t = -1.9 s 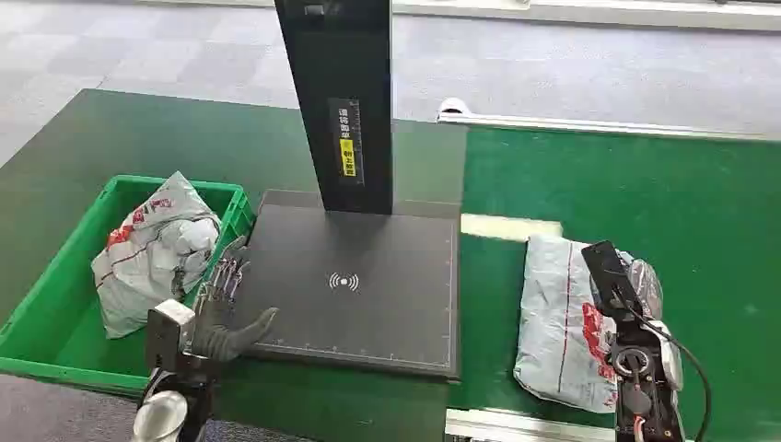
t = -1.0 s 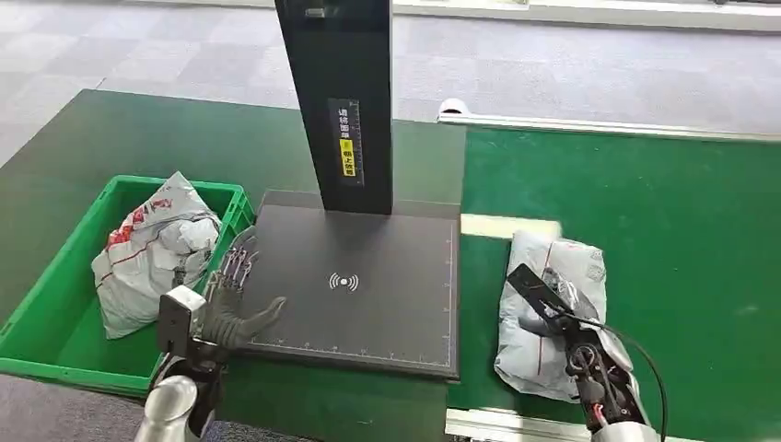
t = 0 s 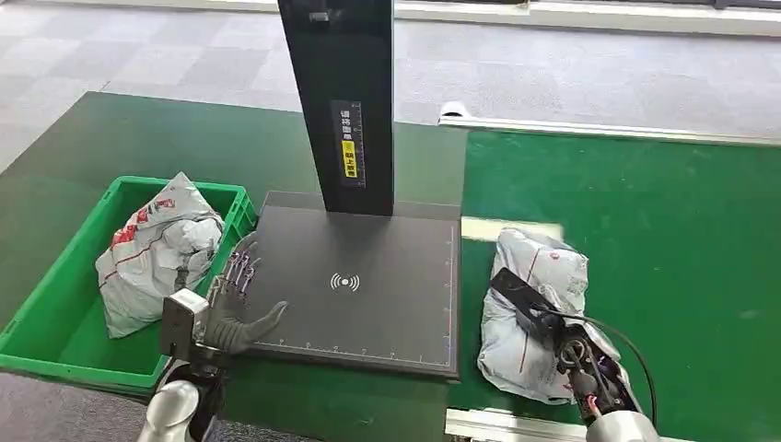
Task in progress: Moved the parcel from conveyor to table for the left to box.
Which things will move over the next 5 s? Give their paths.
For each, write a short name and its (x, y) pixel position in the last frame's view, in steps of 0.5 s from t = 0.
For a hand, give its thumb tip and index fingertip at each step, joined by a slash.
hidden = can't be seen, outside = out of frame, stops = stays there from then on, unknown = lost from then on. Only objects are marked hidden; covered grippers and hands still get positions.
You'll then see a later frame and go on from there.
grey parcel with red print: (533, 315) (527, 316) (522, 315) (563, 269) (610, 246) (460, 256) (392, 296) (380, 314) (389, 310) stops
white parcel with black lettering: hidden hidden hidden hidden hidden hidden hidden hidden (777, 302) (775, 312) (771, 325)
left robot hand: (287, 303)/(257, 232) (285, 306)/(255, 235) (282, 310)/(253, 239) (272, 319)/(242, 245) (272, 313)/(242, 238) (247, 294)/(200, 223) (236, 288)/(183, 220) (234, 294)/(183, 225) (241, 300)/(192, 230) (250, 305)/(205, 233) (298, 309)/(266, 230)
right robot hand: (519, 317)/(536, 282) (515, 318)/(534, 285) (512, 317)/(535, 287) (571, 263)/(580, 234) (615, 250)/(632, 225) (462, 252)/(461, 231) (380, 276)/(374, 257) (374, 303)/(360, 264) (396, 315)/(400, 241) (427, 293)/(444, 212) (452, 263)/(488, 185)

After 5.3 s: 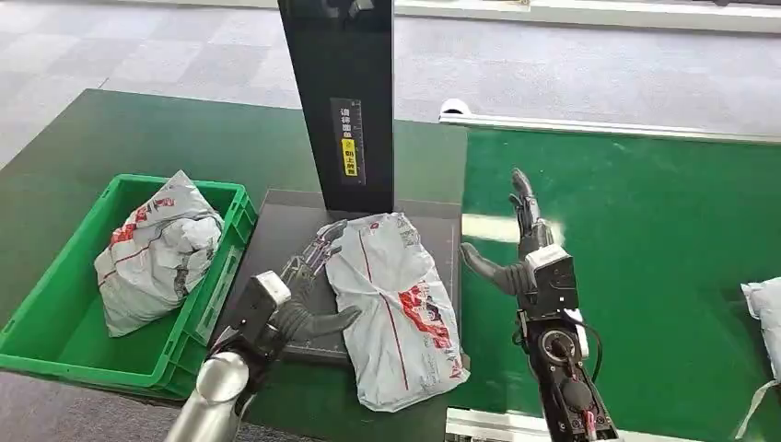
grey parcel with red print: (393, 309) (393, 309) (398, 309) (402, 309) (351, 276) (287, 234) (121, 211) (81, 227) (90, 258) (103, 291) (103, 284)
white parcel with black lettering: (769, 332) (765, 341) (760, 345) (755, 348) (751, 349) (746, 350) (742, 351) (738, 352) (734, 352) (730, 352) (724, 351)
left robot hand: (360, 310)/(345, 222) (421, 330)/(428, 253) (422, 336)/(441, 279) (417, 329)/(432, 292) (372, 291)/(363, 262) (317, 245)/(280, 222) (151, 220)/(103, 206) (108, 219)/(59, 205) (126, 238)/(82, 224) (149, 261)/(112, 247) (154, 244)/(75, 196)
right robot hand: (463, 245)/(516, 170) (471, 237)/(531, 164) (476, 241)/(539, 171) (485, 250)/(549, 179) (492, 252)/(558, 180) (498, 252)/(567, 180) (508, 264)/(578, 192) (510, 269)/(580, 197) (504, 270)/(570, 197) (495, 270)/(558, 195) (495, 274)/(559, 198)

